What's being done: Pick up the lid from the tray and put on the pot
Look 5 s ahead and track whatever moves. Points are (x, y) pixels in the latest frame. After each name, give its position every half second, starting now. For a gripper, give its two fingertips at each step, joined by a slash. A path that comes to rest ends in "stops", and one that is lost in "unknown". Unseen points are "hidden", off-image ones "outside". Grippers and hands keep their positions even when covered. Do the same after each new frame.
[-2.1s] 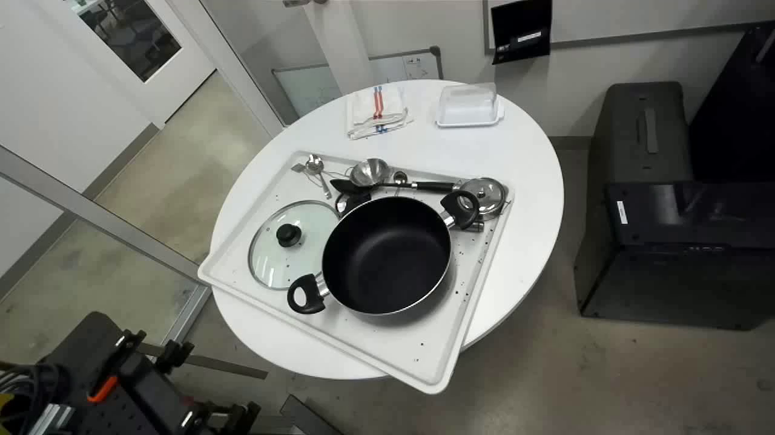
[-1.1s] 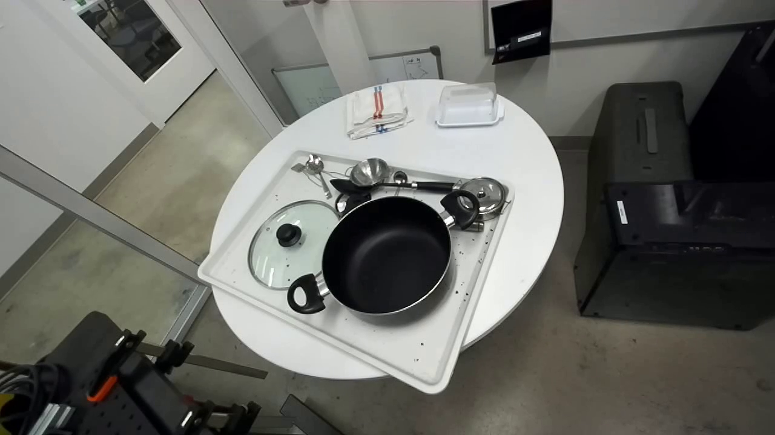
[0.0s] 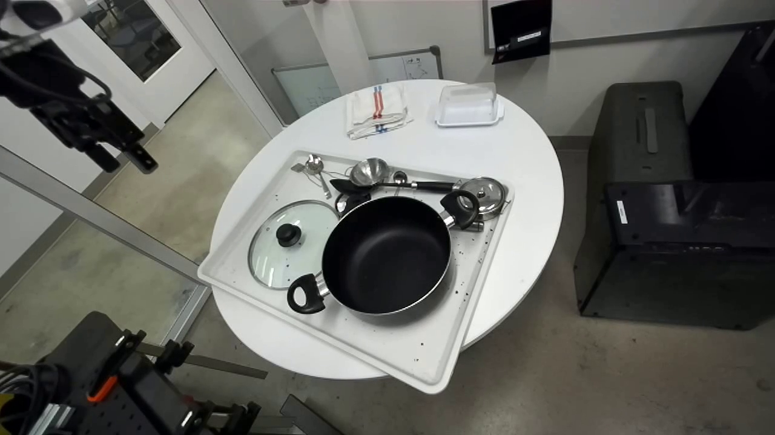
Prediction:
glass lid with black knob: (294, 244) (294, 244) (294, 244) (294, 244) (294, 244) (294, 244) (294, 244) (292, 243) (282, 238) (265, 227) (267, 214)
gripper: (151, 168)/(116, 168) (219, 194)/(184, 193) (256, 204)/(222, 205) (284, 217)/(253, 219) (299, 229)/(268, 230) (301, 233)/(272, 234) (298, 233)/(281, 234) (297, 231)/(282, 231) (287, 225)/(271, 226) (266, 214)/(250, 215) (265, 198)/(248, 198)

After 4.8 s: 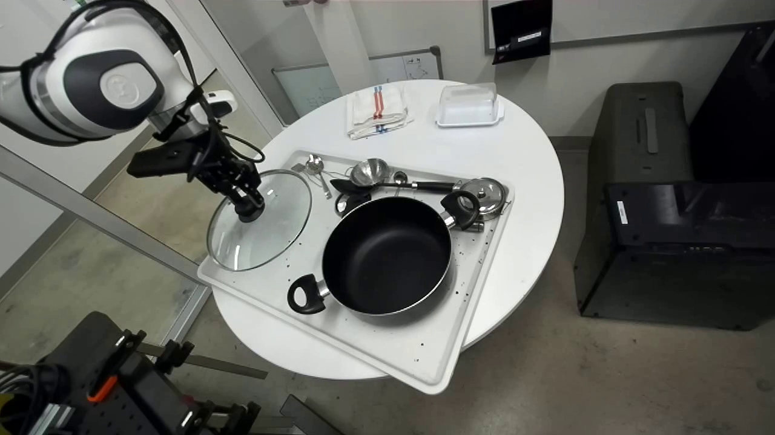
glass lid with black knob: (259, 220) (280, 206) (306, 212) (334, 219) (358, 226) (372, 232) (382, 237) (382, 242) (384, 245) stops
gripper: (261, 205)/(244, 206) (281, 192)/(264, 189) (310, 205)/(295, 196) (337, 212)/(324, 199) (361, 218)/(351, 202) (379, 226)/(370, 209) (384, 233)/(375, 216) (385, 238)/(377, 220) (387, 243)/(380, 224) stops

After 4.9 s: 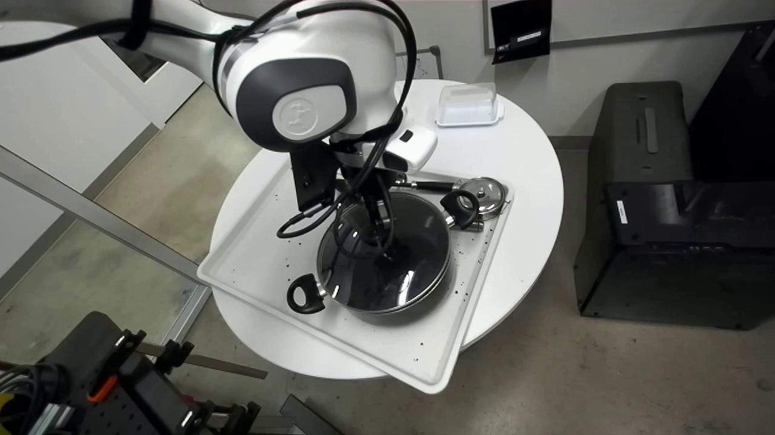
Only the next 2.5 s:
gripper: (387, 248)/(379, 229) (387, 250)/(380, 231) (389, 248)/(382, 229) (388, 248)/(381, 229) (389, 249)/(380, 224) (391, 249)/(379, 213)

